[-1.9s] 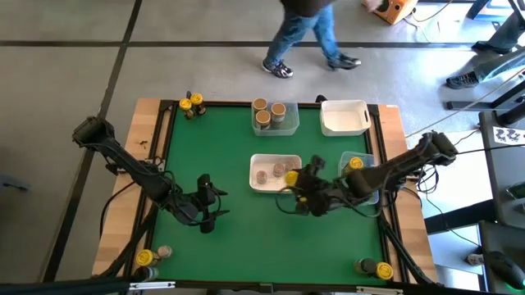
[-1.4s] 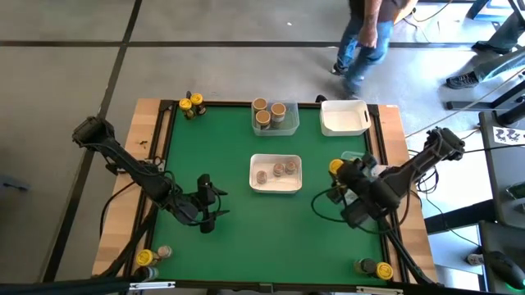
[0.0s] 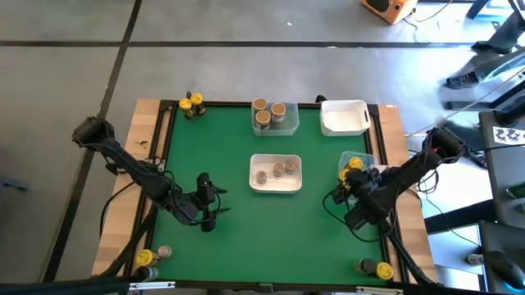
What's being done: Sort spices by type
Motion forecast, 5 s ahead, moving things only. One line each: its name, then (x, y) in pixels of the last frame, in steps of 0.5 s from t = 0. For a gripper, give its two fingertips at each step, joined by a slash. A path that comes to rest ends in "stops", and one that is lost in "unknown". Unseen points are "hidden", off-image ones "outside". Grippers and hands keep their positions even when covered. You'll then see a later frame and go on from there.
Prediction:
robot's right gripper: (338, 178)/(350, 172) (344, 177)/(361, 168) (338, 199)/(349, 183) (335, 237)/(343, 220) (355, 260)/(366, 242) (357, 268)/(368, 250) (361, 270)/(371, 252) (360, 272)/(369, 254) (361, 271)/(368, 255) (361, 267)/(366, 255) (344, 254)/(349, 243)

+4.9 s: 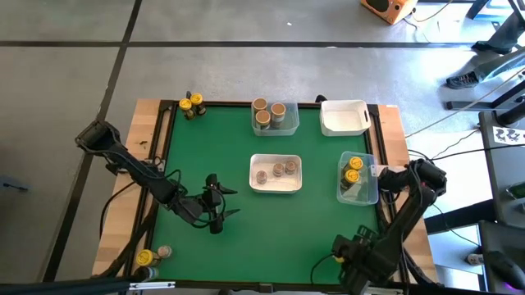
robot's right gripper: (348, 260)/(353, 249) (324, 224)/(330, 213) (316, 171)/(323, 161) (330, 117)/(340, 109) (335, 99)/(346, 94) (330, 109)/(339, 105) (326, 116)/(336, 112) (326, 113)/(340, 107) (327, 122)/(341, 112) (322, 160)/(333, 148) (325, 184)/(337, 169)

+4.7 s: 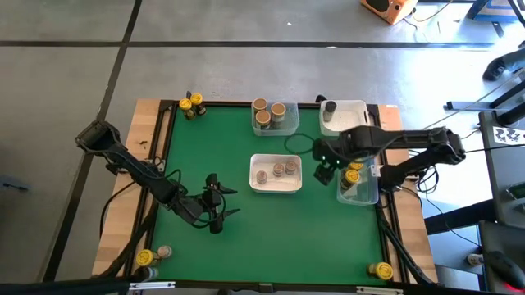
yellow-lidded spice jar: (381, 270) (381, 270) (381, 270) (381, 270) hidden hidden hidden hidden (359, 223) (354, 193) (352, 188)
robot's right gripper: (321, 172)/(332, 159) (333, 193)/(348, 177) (344, 222)/(360, 210) (362, 258)/(376, 243) (370, 275)/(381, 257) (378, 280)/(387, 260) (381, 279)/(387, 264) (371, 272)/(377, 259) (365, 232)/(374, 221) (359, 204)/(370, 197) (363, 194)/(374, 188)

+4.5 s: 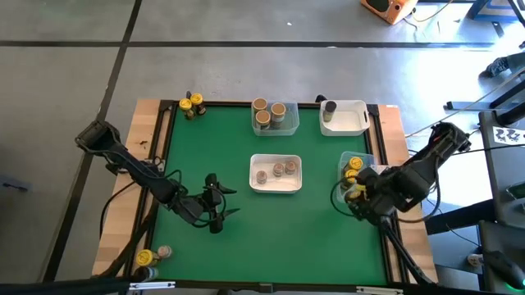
yellow-lidded spice jar: (354, 193) (352, 188) (350, 183) (348, 182) (347, 186) stops
robot's left gripper: (237, 193)/(239, 209) (237, 193)/(239, 209) (237, 193)/(239, 209) (237, 193)/(239, 209) (237, 193)/(239, 209) (237, 193)/(239, 209) (237, 193)/(239, 209) (244, 176)/(249, 192) (231, 132)/(241, 145) (207, 104)/(219, 114) (196, 93)/(208, 102)
robot's right gripper: (359, 204)/(370, 197) (363, 194)/(374, 188) (363, 191)/(374, 185) (353, 195)/(364, 190) (346, 200)/(359, 194) (349, 202)/(362, 195) (321, 212)/(327, 201) (306, 202)/(312, 185) (300, 189)/(308, 174) (298, 190)/(305, 177) (297, 192)/(303, 178)

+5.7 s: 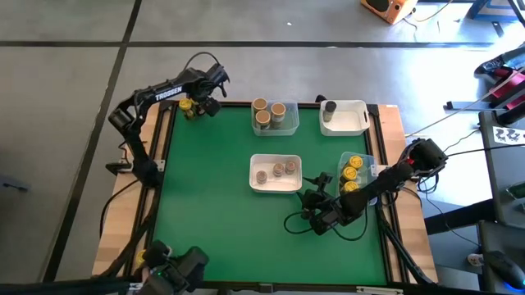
yellow-lidded spice jar: (199, 103) (199, 103) hidden hidden hidden hidden hidden hidden hidden hidden (272, 226)
robot's left gripper: (194, 92)/(204, 102) (191, 93)/(202, 103) (199, 103)/(209, 112) (208, 110)/(215, 117) (224, 124)/(229, 133) (240, 161)/(243, 172) (262, 199)/(263, 212) (269, 212)/(269, 225) (270, 217)/(269, 231) (273, 219)/(272, 237) (262, 215)/(260, 236)
robot's right gripper: (297, 192)/(303, 178) (296, 192)/(303, 179) (296, 192)/(303, 179) (296, 193)/(302, 180) (294, 195)/(300, 181) (292, 213)/(295, 197) (312, 243)/(312, 224) (314, 237)/(316, 218) (313, 237)/(316, 218) (313, 237)/(316, 218) (305, 235)/(309, 217)

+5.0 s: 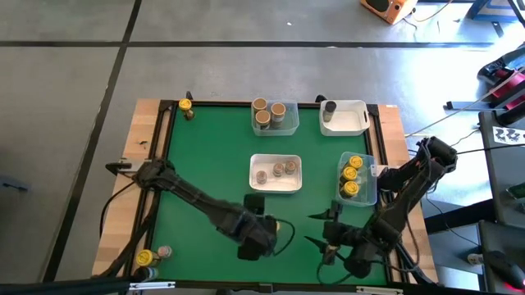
yellow-lidded spice jar: (272, 226) (272, 226) (268, 227) (265, 228) (264, 229) (280, 223) (316, 204) (337, 199) (354, 200) (362, 195) (363, 186)
robot's left gripper: (262, 215)/(260, 236) (246, 214)/(245, 233) (248, 220)/(247, 239) (251, 222)/(251, 241) (252, 221)/(251, 240) (251, 221)/(251, 240) (251, 220)/(251, 239) (252, 219)/(251, 238) (253, 219)/(252, 238) stops
robot's right gripper: (305, 235)/(309, 217) (282, 235)/(284, 217) (273, 235)/(275, 218) (262, 236)/(264, 220) (258, 236)/(259, 223) (270, 231)/(272, 217) (311, 203)/(316, 191) (337, 196)/(344, 184) (353, 202)/(360, 190) (359, 202)/(365, 191) (360, 190)/(366, 180)

